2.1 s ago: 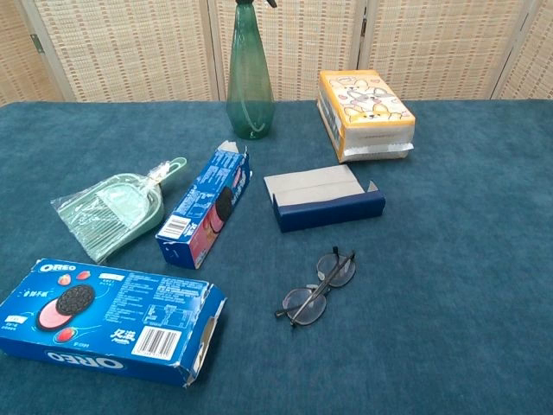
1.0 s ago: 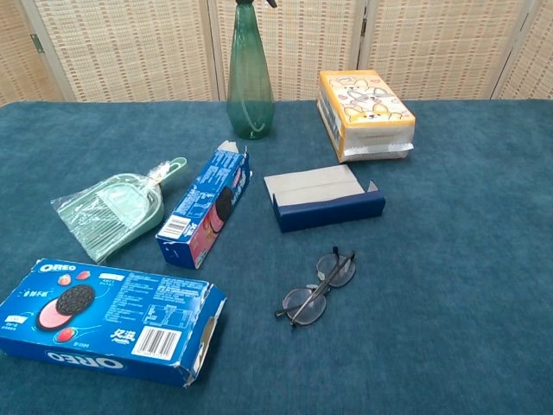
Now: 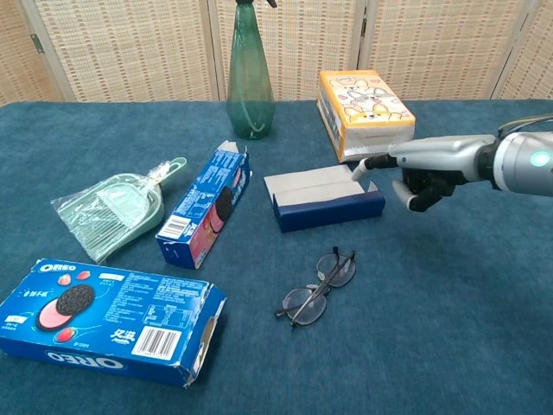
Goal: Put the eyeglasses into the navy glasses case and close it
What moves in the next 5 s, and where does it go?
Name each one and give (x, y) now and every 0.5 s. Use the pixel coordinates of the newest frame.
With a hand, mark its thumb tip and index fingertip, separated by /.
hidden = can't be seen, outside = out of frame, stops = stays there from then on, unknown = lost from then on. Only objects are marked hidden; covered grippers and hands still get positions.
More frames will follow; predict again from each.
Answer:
navy glasses case: (323, 199) (327, 201) (365, 221) (365, 221) (365, 221) (412, 212) (416, 209) (408, 211) (388, 214) (374, 218) (370, 219)
silver robot hand: (396, 183)/(354, 178) (392, 201)/(364, 195) (437, 210)/(410, 227) (355, 207)/(327, 228) (336, 227)/(315, 246) (372, 191)/(353, 207) (428, 169)/(398, 182) (466, 200)/(435, 216) (400, 207)/(379, 227) (360, 189)/(343, 210) (361, 198)/(331, 192)

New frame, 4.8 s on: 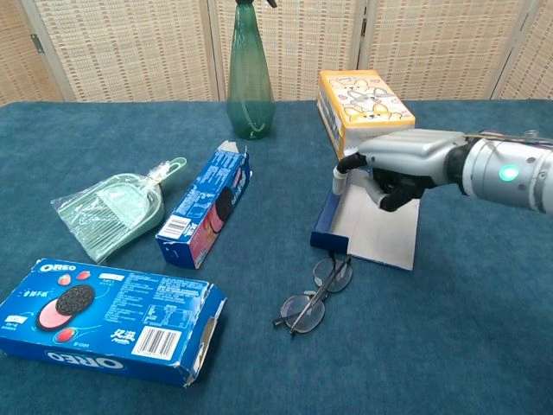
navy glasses case: (370, 219) (370, 219) (363, 219) (350, 212) (344, 207) stops
dark-framed eyeglasses: (315, 295) (315, 295) (315, 295) (312, 295) (310, 296) (310, 296) (308, 295) (305, 293) (304, 290) (304, 275) (322, 233)
silver robot hand: (365, 180)/(338, 192) (355, 225)/(321, 193) (327, 227)/(296, 185) (304, 207)/(281, 166) (316, 210)/(288, 171) (334, 272)/(292, 237) (315, 296)/(283, 277) (312, 291)/(289, 281) (309, 287)/(306, 283) (309, 272)/(306, 268) (329, 229)/(325, 223)

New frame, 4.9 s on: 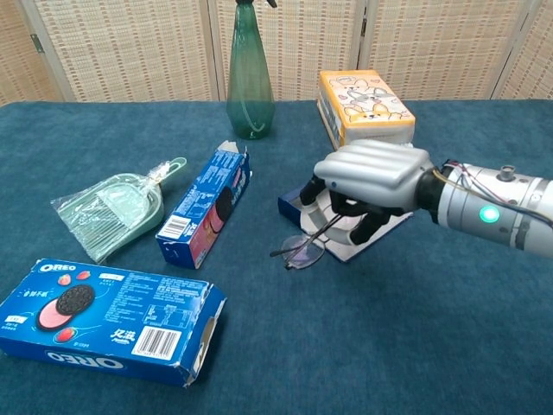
navy glasses case: (344, 209) (344, 209) (344, 209) (344, 209) (344, 209) (342, 208) (339, 206) (339, 206) (359, 221) (362, 226) (362, 227)
dark-framed eyeglasses: (320, 236) (333, 222) (341, 211) (335, 207) (335, 207) (330, 202) (324, 195) (324, 195) (343, 203) (349, 206) (353, 212)
silver robot hand: (327, 232)/(322, 226) (341, 217)/(338, 212) (350, 205)/(343, 198) (348, 200)/(321, 177) (355, 208)/(306, 153) (344, 206)/(298, 148) (331, 193)/(290, 145) (335, 198)/(304, 167) (352, 202)/(337, 181) (356, 202)/(323, 160) (378, 207)/(327, 151)

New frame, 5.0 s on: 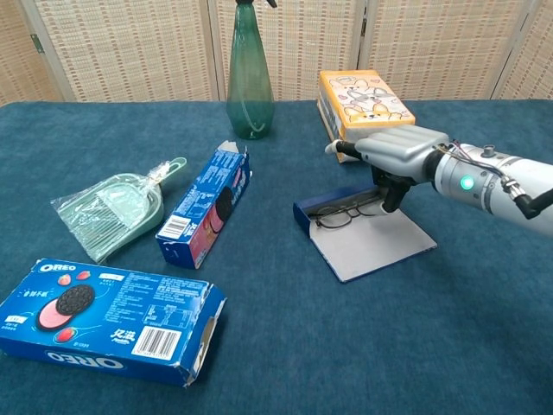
navy glasses case: (362, 227) (362, 227) (362, 227) (362, 227) (362, 227) (360, 224) (350, 212) (350, 212) (363, 219) (357, 228) (344, 230)
silver robot hand: (378, 207)/(327, 151) (394, 225)/(348, 172) (412, 247)/(375, 202) (417, 260)/(386, 221) (412, 262)/(381, 226) (408, 256)/(383, 226) (391, 229)/(373, 210) (387, 222)/(379, 213) (398, 214)/(395, 208) (378, 207)/(374, 201) (349, 206)/(344, 199)

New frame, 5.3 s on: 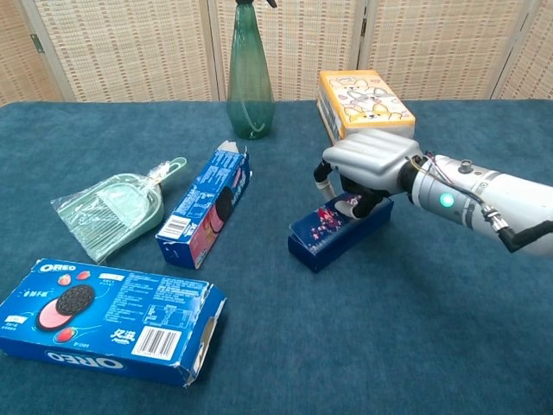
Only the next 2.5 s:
silver robot hand: (337, 205)/(333, 199) (344, 195)/(316, 172) (362, 215)/(325, 175) (370, 241)/(335, 204) (368, 241)/(340, 207) (406, 195)/(351, 131)

